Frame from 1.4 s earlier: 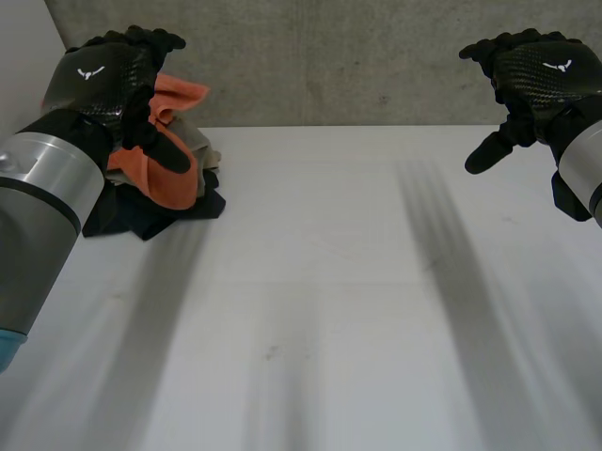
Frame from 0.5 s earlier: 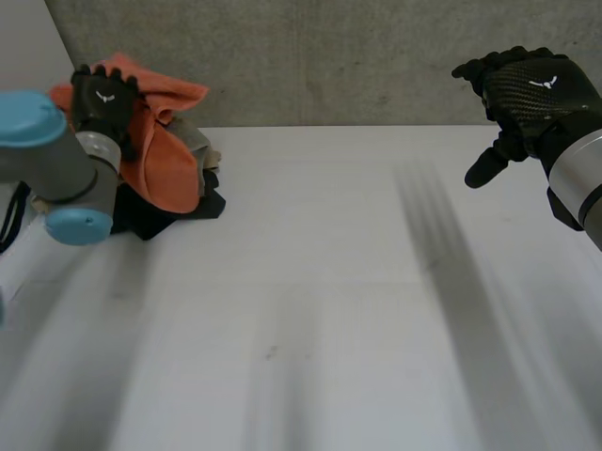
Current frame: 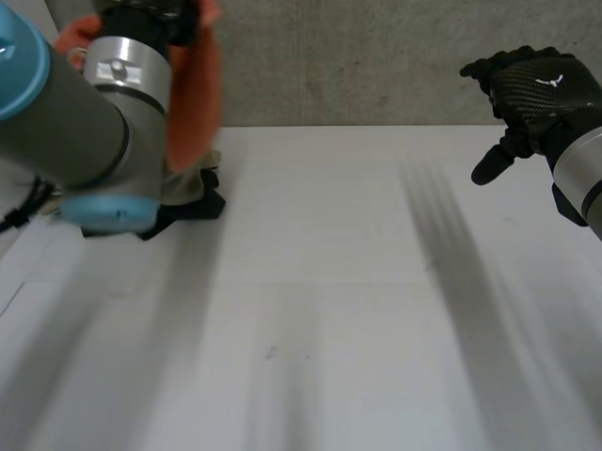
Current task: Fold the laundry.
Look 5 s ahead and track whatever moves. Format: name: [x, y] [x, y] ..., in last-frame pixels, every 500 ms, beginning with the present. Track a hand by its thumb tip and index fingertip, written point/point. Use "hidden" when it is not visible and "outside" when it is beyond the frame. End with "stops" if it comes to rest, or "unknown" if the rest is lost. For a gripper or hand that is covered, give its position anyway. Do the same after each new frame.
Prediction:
orange towel: [155, 70] [228, 160] [300, 249] [330, 292] [324, 287] [320, 232] [321, 180] [329, 233] [336, 265] [335, 214] [353, 203]
grey towel: [127, 160] [126, 166] [125, 171] stops
left robot hand: [183, 42]/[193, 9] [207, 145]/[221, 103] [231, 248]/[249, 196] [240, 261]/[254, 214] [246, 205]/[257, 171] [240, 172]/[255, 136] [226, 171]/[249, 125] [229, 219]/[264, 161] [263, 244]/[308, 189] [209, 149]/[236, 100] [175, 130]/[188, 90]
right robot hand: [477, 179]/[463, 72] [451, 244]/[430, 152] [425, 309]/[397, 231] [415, 348]/[368, 269] [402, 293]/[372, 244] [431, 198]/[419, 172] [482, 144]/[467, 118] [486, 227]/[467, 198] [487, 281]/[464, 249] [558, 185]/[538, 152] [599, 133]/[581, 101]

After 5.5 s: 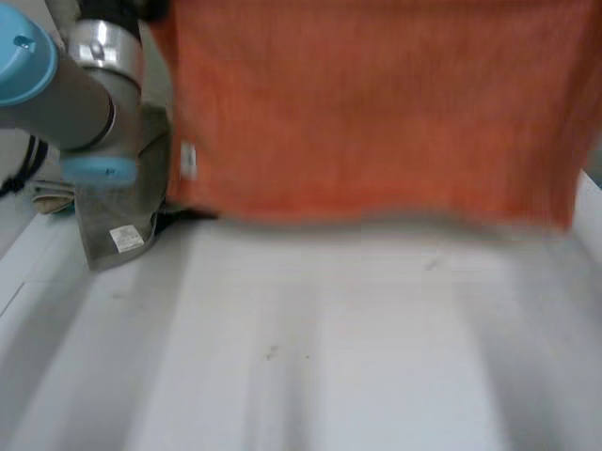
orange towel: [376, 105] [367, 158] [384, 279] [381, 243] [384, 250] [403, 254] [404, 249] [362, 260] [362, 260] [360, 260] [348, 259]
left robot hand: [155, 14]/[165, 0] [196, 177]/[204, 146] [158, 362]/[181, 324] [205, 231]/[214, 197] [217, 238]/[230, 169] [230, 246]/[245, 163] [217, 232]/[231, 138] [235, 235]/[249, 142] [242, 249]/[258, 156] [242, 256]/[259, 159] [246, 246]/[263, 146]
right robot hand: outside [553, 163]/[544, 136] [600, 305]/[600, 265] [540, 201]/[527, 176] [569, 259]/[545, 204] [600, 258]/[600, 221] [450, 209]/[408, 166] [390, 270]/[351, 197] [469, 264]/[445, 218] [433, 282]/[413, 217] [400, 247]/[366, 197]

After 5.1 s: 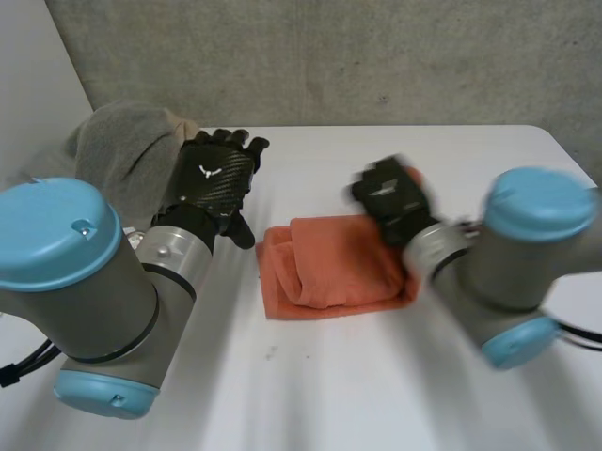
orange towel: [346, 258] [333, 264] [326, 267] [322, 267] [341, 259] [506, 185] [560, 189] [564, 195] stops
grey towel: [124, 174] [124, 174] [124, 174] [124, 174] [124, 174] [124, 174] [124, 174] [125, 175] [164, 182] [325, 216] [365, 280]
left robot hand: [247, 244]/[264, 143] [286, 267]/[303, 180] [285, 291]/[296, 214] [313, 249]/[366, 148] [322, 247]/[388, 139] [328, 235]/[396, 120] [319, 210]/[370, 95] [233, 113]/[213, 23] [173, 167]/[184, 119] [308, 210]/[335, 132] [274, 228]/[303, 145]
right robot hand: [393, 241]/[357, 193] [368, 266]/[343, 203] [384, 272]/[360, 204] [379, 305]/[363, 230] [394, 265]/[381, 222] [529, 173]/[529, 146] outside [520, 152]/[518, 70] [444, 271]/[402, 191] [477, 246]/[445, 160] [475, 290]/[433, 213]

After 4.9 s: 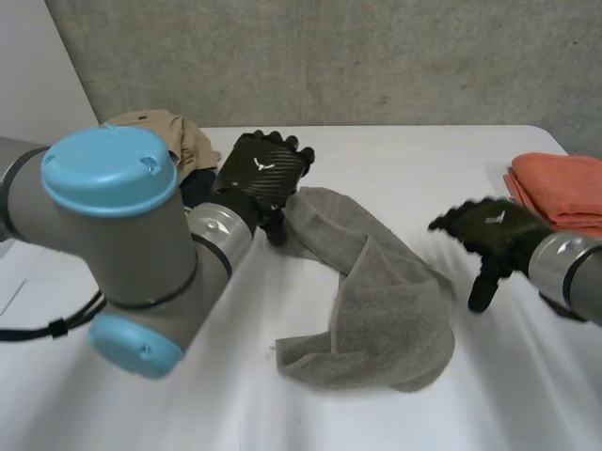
grey towel: [367, 296] [359, 216] [351, 135] [346, 167] [338, 210] [334, 170] [347, 150] [359, 130] [365, 129] [359, 158] [354, 187]
left robot hand: [278, 241]/[309, 155] [257, 175]/[280, 106] [236, 109]/[252, 57] [251, 153]/[272, 96] [280, 180]/[312, 108] [274, 116]/[308, 44] [242, 120]/[267, 62] [210, 124]/[227, 79] [176, 133]/[189, 94] [139, 147]/[155, 104] [101, 162]/[121, 115]
right robot hand: [476, 307]/[432, 226] [472, 222]/[436, 159] [469, 137]/[440, 91] [468, 176]/[451, 119] [448, 256]/[448, 186] [437, 245]/[445, 185] [481, 186]/[484, 136] [526, 127]/[522, 86] [553, 92]/[546, 56] outside outside

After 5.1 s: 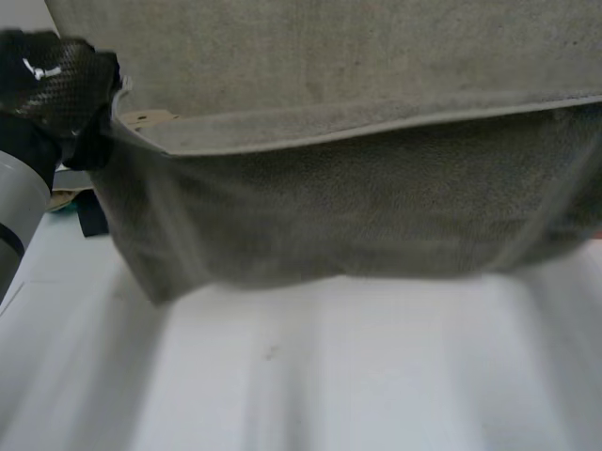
grey towel: [353, 193] [354, 196] [355, 200] [378, 288] [367, 266] [369, 270] [399, 274] [367, 266] [355, 277] [332, 287] [319, 289]
left robot hand: [94, 164]/[115, 117] [140, 192]/[156, 152] [186, 220]/[197, 186] [160, 351]/[186, 305] [195, 260]/[206, 225] [198, 260]/[213, 175] [206, 264]/[219, 174] [203, 258]/[214, 163] [219, 262]/[232, 164] [232, 261]/[245, 161] [273, 293]/[283, 202]
right robot hand: outside outside [529, 222]/[510, 186] [600, 282]/[589, 257] [504, 210]/[488, 184] [542, 238]/[509, 168] [587, 273]/[585, 228] [401, 274]/[367, 225] [421, 298]/[390, 255] [371, 328]/[330, 274] [340, 324]/[304, 256]

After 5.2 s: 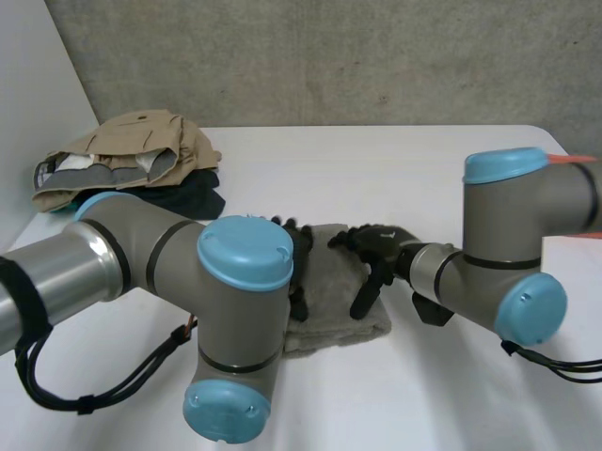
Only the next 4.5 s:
grey towel: [320, 289] [315, 287] [310, 285] [316, 264] [398, 174] [562, 157] [567, 179] stops
khaki shorts: [130, 156] [130, 156] [130, 156] [130, 156] [130, 156] [130, 156] [130, 156] [136, 140] [144, 121] [152, 101]
left robot hand: [299, 317]/[308, 232] [309, 302]/[340, 209] [319, 286]/[373, 186] [329, 266]/[401, 155] [338, 225]/[405, 100] [337, 213]/[399, 86] [347, 226]/[410, 102] [295, 175]/[343, 75] [229, 110]/[255, 42] [162, 45]/[167, 9]
right robot hand: [357, 314]/[331, 243] [349, 314]/[321, 250] [342, 314]/[311, 257] [346, 290]/[314, 240] [427, 184]/[403, 137] [593, 181]/[583, 142] outside outside outside [444, 251]/[407, 192]

